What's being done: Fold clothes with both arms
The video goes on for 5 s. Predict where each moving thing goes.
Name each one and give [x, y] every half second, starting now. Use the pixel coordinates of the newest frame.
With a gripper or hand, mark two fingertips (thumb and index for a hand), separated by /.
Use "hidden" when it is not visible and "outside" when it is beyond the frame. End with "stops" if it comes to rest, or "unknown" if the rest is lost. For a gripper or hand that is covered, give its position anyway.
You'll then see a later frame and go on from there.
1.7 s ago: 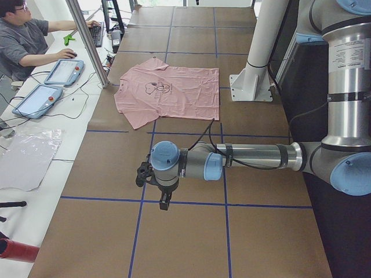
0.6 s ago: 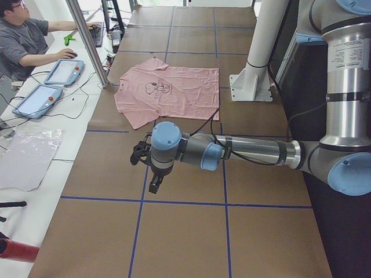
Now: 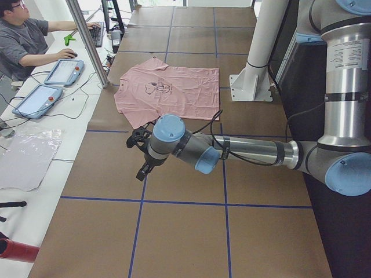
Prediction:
hand on the right: [93, 28]/[100, 26] [93, 28]/[100, 26] [93, 28]/[100, 26] [93, 28]/[100, 26] [92, 29]/[99, 27] [91, 30]/[97, 28] [90, 32]/[95, 31] [89, 35]/[95, 36] stops
robot's left gripper: [142, 177]/[155, 161] [116, 161]/[133, 148] [112, 159]/[129, 146] [114, 159]/[130, 146] [114, 159]/[131, 146] stops
robot's right gripper: [175, 2]/outside [170, 4]/outside [162, 15]/[160, 10] [156, 39]/[156, 33] [152, 52]/[153, 47] [154, 59]/[155, 55] [155, 60]/[156, 56] [155, 60]/[156, 56] [155, 60]/[156, 57] [155, 59]/[155, 58] [151, 58]/[151, 58]

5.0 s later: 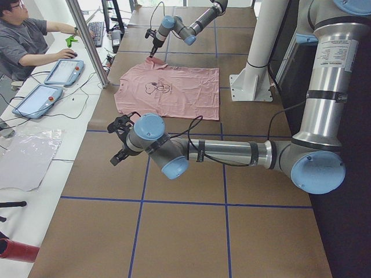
hand on the right: [89, 35]/[94, 37] [89, 35]/[94, 37] [89, 35]/[94, 37] [89, 35]/[94, 37] [89, 35]/[94, 37] [89, 35]/[94, 37] [89, 35]/[94, 37] [90, 35]/[95, 36] [90, 35]/[95, 35] [91, 33]/[97, 32] [92, 31]/[98, 29]
robot's left gripper: [117, 161]/[133, 148] [117, 161]/[133, 148] [117, 161]/[134, 148] [122, 151]/[136, 138] [127, 136]/[133, 124] [131, 129]/[133, 120] [134, 130]/[135, 123] [136, 130]/[138, 124] [137, 129]/[139, 124] [138, 125]/[138, 125] [138, 111]/[138, 111]
robot's right gripper: [151, 58]/[151, 58] [150, 67]/[150, 67] [148, 71]/[150, 67] [147, 55]/[149, 48] [158, 33]/[158, 27] stops

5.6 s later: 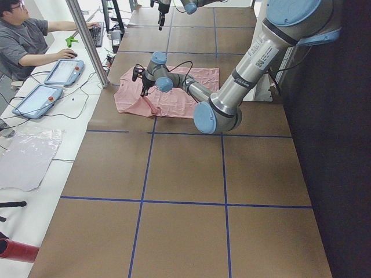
robot's left gripper: [142, 96]/[142, 96] [141, 93]/[142, 89] [149, 91]/[152, 80] [168, 93]/[172, 81] [194, 102]/[196, 89] [212, 114]/[211, 104] [218, 119]/[217, 111] [218, 119]/[217, 112] stops
robot's right gripper: [160, 31]/[160, 25] [160, 31]/[160, 26] [165, 38]/[165, 33] [187, 52]/[188, 47] [208, 61]/[209, 57] [213, 64]/[214, 59] stops

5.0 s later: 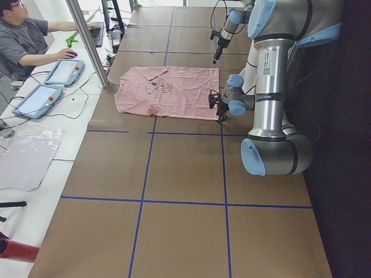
pink printed T-shirt: [168, 92] [168, 92] [168, 92] [168, 92] [168, 92] [168, 92] [168, 92] [168, 92] [169, 89] [182, 86] [181, 88]
robot's left gripper: [218, 122]/[217, 115] [218, 120]/[218, 116] [218, 117]/[218, 117] [218, 117]/[218, 116] [218, 116]/[218, 116] [218, 116]/[218, 116] [218, 116]/[218, 116] [218, 116]/[218, 116] [221, 105]/[221, 105] [232, 75]/[232, 74] [215, 73]/[215, 73]
robot's right gripper: [214, 64]/[215, 59] [213, 64]/[214, 59] [214, 64]/[215, 59] [217, 68]/[218, 65] [216, 70]/[217, 67] [216, 71]/[217, 67] [216, 71]/[217, 68] [216, 70]/[216, 70] [217, 59]/[217, 59] [223, 35]/[223, 35] [214, 32]/[214, 32]

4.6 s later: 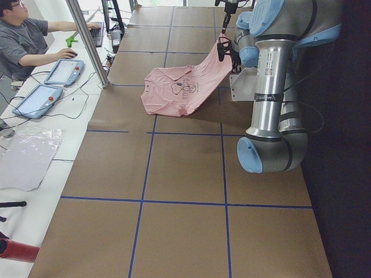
pink printed T-shirt: [184, 85] [180, 88] [177, 90] [173, 91] [170, 92] [170, 92] [170, 92] [170, 92] [170, 92] [170, 92] [164, 98]
robot's left gripper: [232, 73]/[232, 72] [210, 74]/[210, 74] [173, 83]/[173, 83] [154, 93]/[154, 93] [144, 110]/[145, 106] [147, 110]/[151, 99] [176, 110]/[178, 100] [191, 115]/[192, 108] [194, 116]/[194, 111] [193, 115]/[193, 115] [169, 124]/[169, 123]
robot's right gripper: [223, 34]/[223, 34] [211, 33]/[211, 33] [187, 37]/[187, 37] [167, 46]/[167, 46] [157, 58]/[158, 56] [156, 57]/[158, 51] [159, 53]/[160, 47] stops

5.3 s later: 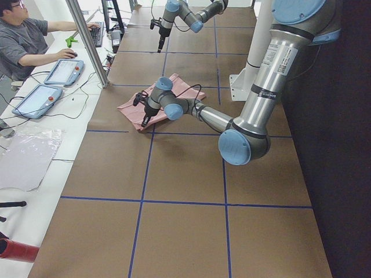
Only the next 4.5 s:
pink printed T-shirt: [160, 101] [155, 105] [149, 109] [145, 112] stops
hand on the left: [71, 52]/[77, 54] [71, 52]/[77, 54] [71, 52]/[77, 54] [70, 51]/[77, 53] [69, 49]/[75, 51] [67, 48]/[72, 48] [66, 46]/[70, 46] [64, 46]/[68, 46] [50, 54]/[53, 55] [33, 64]/[36, 66]
hand on the right: [93, 28]/[100, 26] [93, 28]/[100, 26] [93, 28]/[100, 26] [93, 28]/[100, 26] [93, 28]/[99, 26] [92, 28]/[99, 26] [92, 27]/[98, 24] [90, 22]/[96, 19] [88, 19]/[93, 16] [86, 17]/[89, 14]
robot's left gripper: [142, 126]/[142, 126] [110, 128]/[110, 128] [103, 132]/[109, 125] [101, 133]/[111, 123] stops
robot's right gripper: [159, 53]/[161, 47] [159, 53]/[160, 47] [158, 58]/[160, 52] [153, 78]/[157, 71] [158, 88]/[161, 82] [161, 90]/[162, 85] [161, 92]/[163, 88] [162, 93]/[163, 89] stops

